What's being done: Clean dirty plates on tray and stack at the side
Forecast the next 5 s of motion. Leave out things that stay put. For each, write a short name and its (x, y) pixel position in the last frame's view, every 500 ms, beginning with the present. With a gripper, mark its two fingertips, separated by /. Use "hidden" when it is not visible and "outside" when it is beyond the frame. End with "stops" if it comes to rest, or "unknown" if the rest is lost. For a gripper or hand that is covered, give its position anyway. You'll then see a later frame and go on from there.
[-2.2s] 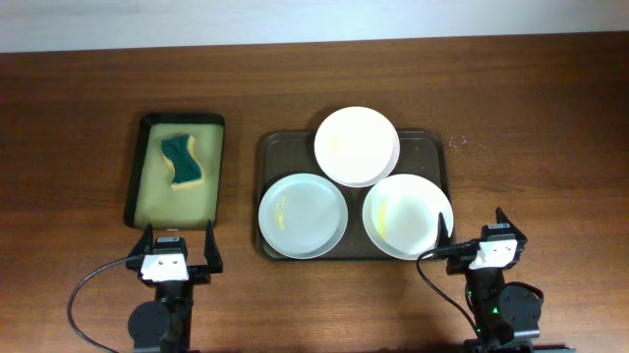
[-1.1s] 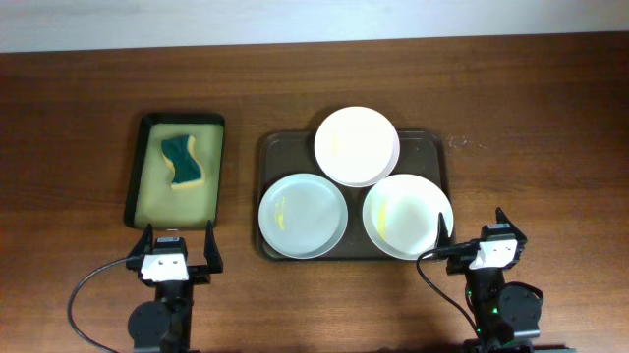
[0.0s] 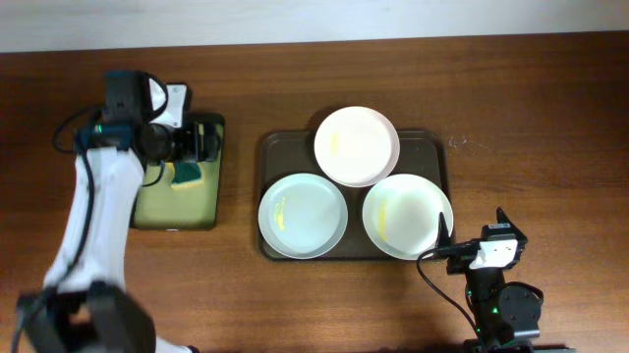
green and yellow sponge: (183, 161) (183, 162) (179, 156) (174, 148) (221, 173) (268, 198) (305, 219) stops
robot's left gripper: (174, 137)/(221, 138) (173, 174)/(211, 162) (174, 168)/(183, 166) (177, 155)/(178, 155) (181, 157)/(181, 157) (171, 152)/(171, 152) (306, 233)/(306, 233) (297, 222)/(316, 220) (275, 191)/(294, 190) (236, 189)/(264, 183) (234, 190)/(266, 183)
robot's right gripper: (442, 214)/(495, 210) (442, 214)/(496, 210) (442, 214)/(495, 210) (442, 214)/(496, 210) (442, 214)/(495, 210) (442, 214)/(496, 210) (442, 214)/(496, 210) (442, 214)/(496, 210) (437, 209)/(490, 199) (432, 225)/(479, 204) (381, 180)/(403, 181)

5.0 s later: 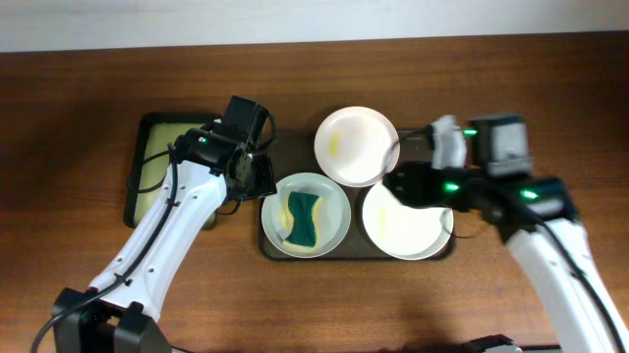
green and yellow sponge: (302, 220) (302, 220) (302, 220) (302, 220) (302, 221) (303, 222) (303, 222) (301, 220) (290, 215) (280, 209) (296, 203)
robot's left gripper: (234, 190)/(266, 183) (233, 191)/(267, 183) (233, 191)/(269, 183) (264, 214)/(298, 209) (290, 212)/(313, 211) (297, 223)/(319, 223) (292, 223)/(313, 221) (294, 223)/(313, 221) (298, 221)/(298, 221) (267, 208)/(267, 208) (301, 200)/(301, 200)
robot's right gripper: (381, 180)/(403, 181) (335, 190)/(357, 190) (343, 203)/(351, 202) (345, 205)/(347, 205) stops

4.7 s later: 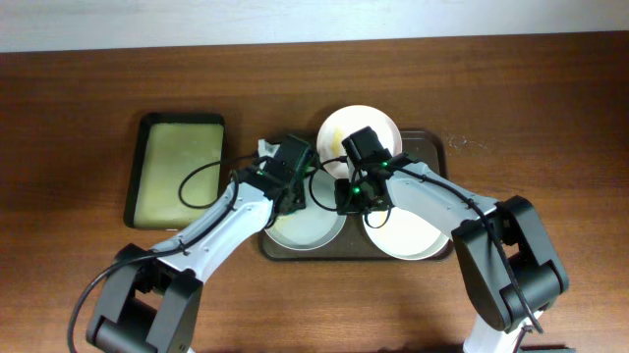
green and yellow sponge: (287, 199) (303, 205) (267, 181) (181, 162) (177, 163) (223, 160) (290, 192) (277, 196) (227, 170) (199, 165) (186, 166)
light blue plate: (303, 208) (304, 208) (301, 207) (308, 156) (308, 164) (306, 189) (306, 205) (300, 203) (302, 187) (302, 163) (327, 137)
robot's left gripper: (280, 192)/(280, 192) (297, 201)/(297, 201) (255, 187)/(255, 187) (173, 156)/(173, 156) (165, 158)/(165, 158) (219, 153)/(219, 153) (300, 189)/(300, 189) (274, 195)/(274, 195) (237, 164)/(237, 164) (181, 158)/(181, 158) (182, 161)/(182, 161)
robot's right gripper: (344, 205)/(344, 205) (344, 205)/(344, 205) (343, 205)/(344, 205) (347, 129)/(347, 129) (345, 113)/(345, 113) (351, 185)/(351, 185) (346, 199)/(346, 199) (342, 200)/(343, 200) (341, 185)/(341, 185) (331, 133)/(331, 133) (317, 132)/(317, 132)

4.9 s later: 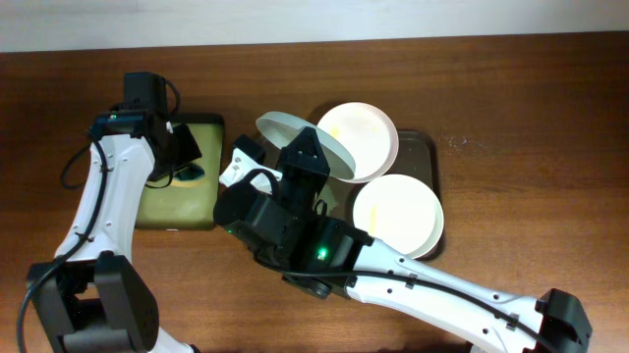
green and yellow sponge: (186, 166) (186, 166) (186, 166) (189, 168) (179, 154) (162, 139) (167, 151) (194, 153) (258, 170) (289, 185) (274, 180)
light blue plate: (306, 145) (412, 103) (489, 141) (488, 147) stops
pale pink plate: (356, 142) (356, 142) (356, 142) (356, 142) (356, 142) (356, 142) (333, 162) (302, 194) (297, 196) (299, 190) (299, 186)
robot's left gripper: (182, 160)/(182, 160) (182, 162)/(182, 162) (182, 161)/(182, 161) (179, 164)/(179, 164) (181, 168)/(181, 168) (162, 149)/(162, 149) (162, 151)/(162, 151) (172, 150)/(172, 150) (259, 171)/(259, 171) (287, 177)/(287, 177) (273, 186)/(273, 186)
robot's right gripper: (310, 130)/(310, 130) (461, 100)/(461, 100) (530, 150)/(536, 155) (454, 130)/(478, 143) (410, 133)/(440, 141) (388, 134)/(415, 139) (374, 158)/(374, 158) (346, 188)/(349, 187) (336, 189)/(336, 189) stops

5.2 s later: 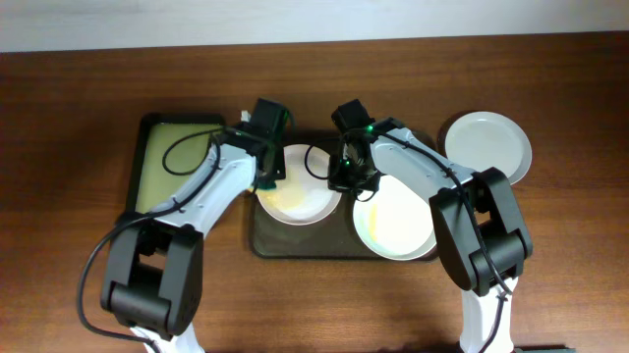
green and yellow sponge: (263, 175) (300, 182) (235, 160) (188, 148) (175, 151) stops
pale pink plate: (299, 184) (301, 185) (305, 174) (320, 138) (317, 128) (344, 124) (460, 112) (480, 146) (488, 148) stops
pale green plate: (398, 217) (398, 217) (398, 217) (398, 217) (398, 217) (398, 217) (398, 217) (398, 217) (398, 217) (394, 217) (374, 217)
robot's left gripper: (261, 170)/(261, 170) (298, 181)/(298, 181) (243, 150)/(243, 150) (176, 148)/(176, 148) (169, 150)/(169, 150) stops
robot's right gripper: (340, 190)/(341, 190) (343, 189)/(343, 189) (350, 176)/(350, 176) (342, 113)/(342, 113) (330, 101)/(330, 101) (368, 106)/(368, 105) (526, 135)/(527, 135) (518, 154)/(522, 157) (419, 193)/(437, 195) (419, 203)/(439, 199) (405, 209)/(422, 211)

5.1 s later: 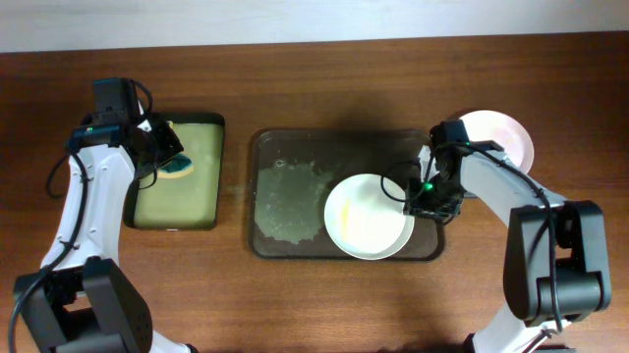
green and yellow sponge: (175, 153) (220, 150) (293, 170) (312, 181) (309, 187) (290, 184) (310, 187) (276, 178) (182, 154) (177, 172) (174, 169)
pale green plate: (370, 217) (344, 179) (338, 188) (331, 190) (323, 190) (315, 189) (318, 191) (312, 186) (333, 153) (339, 129) hidden
robot's left gripper: (168, 152)/(168, 152) (215, 149)/(215, 149) (291, 160)/(291, 160) (315, 177)/(315, 177) (320, 185)/(320, 185) (276, 172)/(276, 172) (317, 189)/(317, 189) (266, 178)/(266, 178) (178, 148)/(178, 148) (155, 181)/(194, 160) (129, 151)/(174, 127)
robot's right gripper: (405, 213)/(416, 214) (382, 180)/(383, 180) (371, 188)/(372, 188) (368, 183)/(368, 183) (364, 188)/(364, 188) (355, 190)/(355, 190) (359, 189)/(359, 190) (352, 185)/(352, 185) (366, 128)/(366, 128) (355, 107)/(355, 107) (334, 130)/(334, 130)

